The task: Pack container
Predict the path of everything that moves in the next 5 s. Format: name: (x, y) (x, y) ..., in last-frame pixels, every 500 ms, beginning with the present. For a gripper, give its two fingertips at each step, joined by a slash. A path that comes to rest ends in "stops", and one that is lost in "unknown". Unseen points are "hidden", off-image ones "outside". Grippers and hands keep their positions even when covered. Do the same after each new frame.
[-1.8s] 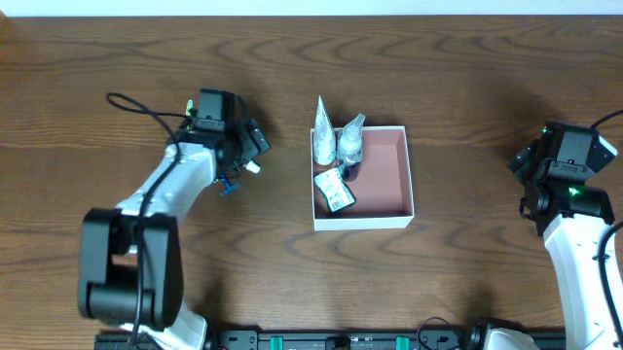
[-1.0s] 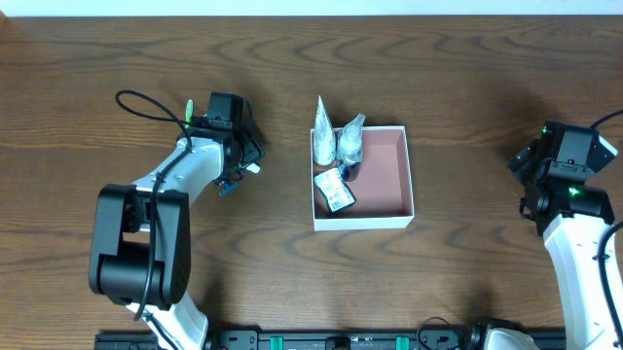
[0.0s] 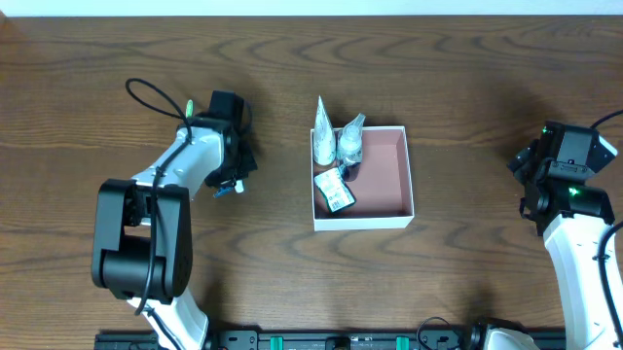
teal and white toothpaste tube: (236, 160) (248, 113) (359, 133) (391, 157) hidden hidden hidden (365, 186) stops
robot's left gripper: (239, 162)/(243, 161) (248, 110)/(251, 109) (371, 139)/(375, 141) (393, 169)/(396, 170) (382, 178)/(385, 179) (373, 178)/(389, 180) (392, 153)/(409, 157) (310, 105)/(344, 114) (177, 110)/(218, 99) (203, 153)/(229, 144) (201, 131)/(231, 120)

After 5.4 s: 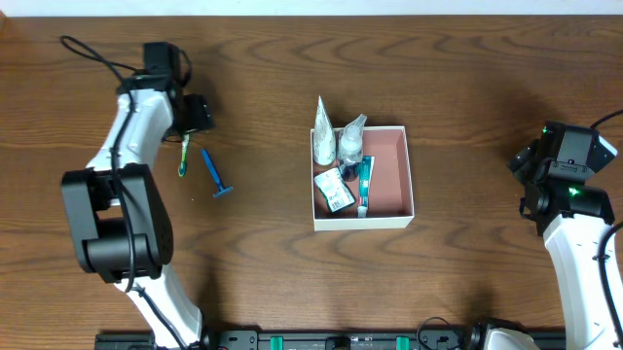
green toothbrush: (185, 138) (185, 138) (186, 138) (184, 127) (233, 100) (332, 123) (377, 165) (379, 177) stops
robot's left gripper: (167, 115)/(203, 106) (169, 124)/(202, 122) (187, 121)/(188, 121) (188, 124)/(188, 124) (216, 65)/(217, 65) (367, 121)/(368, 122) (394, 158)/(395, 158) (392, 165)/(393, 165) (386, 162)/(407, 161) (386, 154)/(408, 159) (251, 115)/(276, 113)

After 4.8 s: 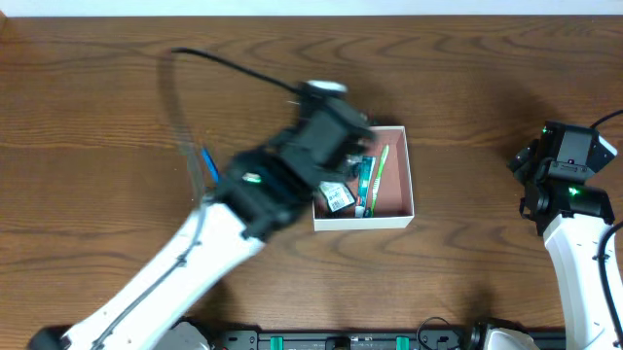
blue razor: (215, 173) (215, 173) (215, 173) (215, 173) (215, 173) (217, 174) hidden (275, 124) (332, 129) hidden hidden
robot's left gripper: (319, 125)/(345, 129) (198, 140)/(219, 132) (209, 164)/(227, 156) (214, 160)/(232, 153) (218, 174)/(234, 167) (226, 167)/(227, 167) (218, 142)/(219, 142) (276, 124)/(278, 124) (347, 134)/(348, 135) (405, 163)/(406, 163) (405, 173)/(407, 174)

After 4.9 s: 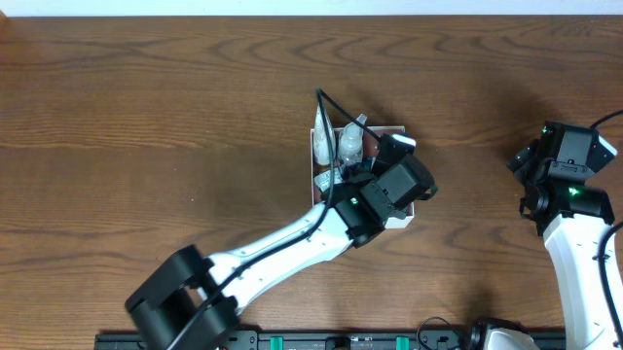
robot's left gripper: (405, 172)/(406, 173) (396, 168)/(418, 175) (392, 157)/(419, 169) (295, 172)/(347, 213) (248, 225)/(293, 268) (243, 182)/(294, 201) (187, 183)/(240, 187) (170, 191)/(222, 190) stops

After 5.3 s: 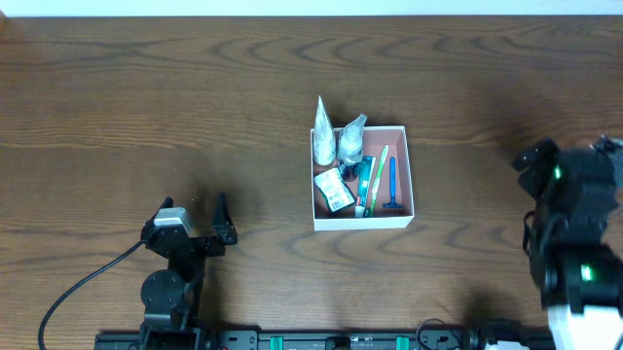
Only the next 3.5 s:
robot's right gripper: (545, 139)/(587, 181) (585, 167)/outside (522, 164)/(564, 185) (472, 185)/(525, 187) (457, 195)/(508, 194) stops

